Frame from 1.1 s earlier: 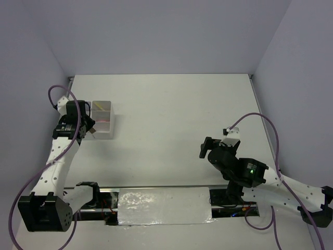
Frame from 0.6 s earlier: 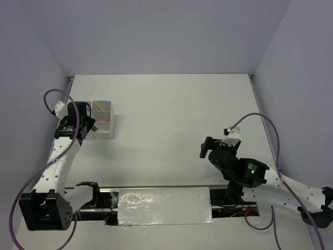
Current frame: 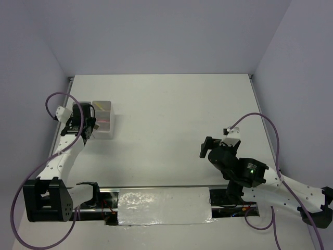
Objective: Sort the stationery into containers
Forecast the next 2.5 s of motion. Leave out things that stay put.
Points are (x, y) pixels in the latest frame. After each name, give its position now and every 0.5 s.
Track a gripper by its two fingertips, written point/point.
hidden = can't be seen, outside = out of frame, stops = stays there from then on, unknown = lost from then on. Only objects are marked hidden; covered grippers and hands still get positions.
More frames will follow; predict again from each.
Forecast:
brown tape roll: (95, 126) (98, 129) (103, 129) stops
robot's left gripper: (87, 125)/(89, 120) (90, 127)/(92, 122) (89, 129)/(94, 118) (81, 122)/(94, 108) (71, 134)/(90, 126) (74, 143)/(92, 136)
robot's right gripper: (203, 144)/(221, 146) (202, 144)/(221, 146) (202, 145)/(221, 146) (201, 145)/(219, 145) (225, 127)/(244, 127) (240, 139)/(258, 138)

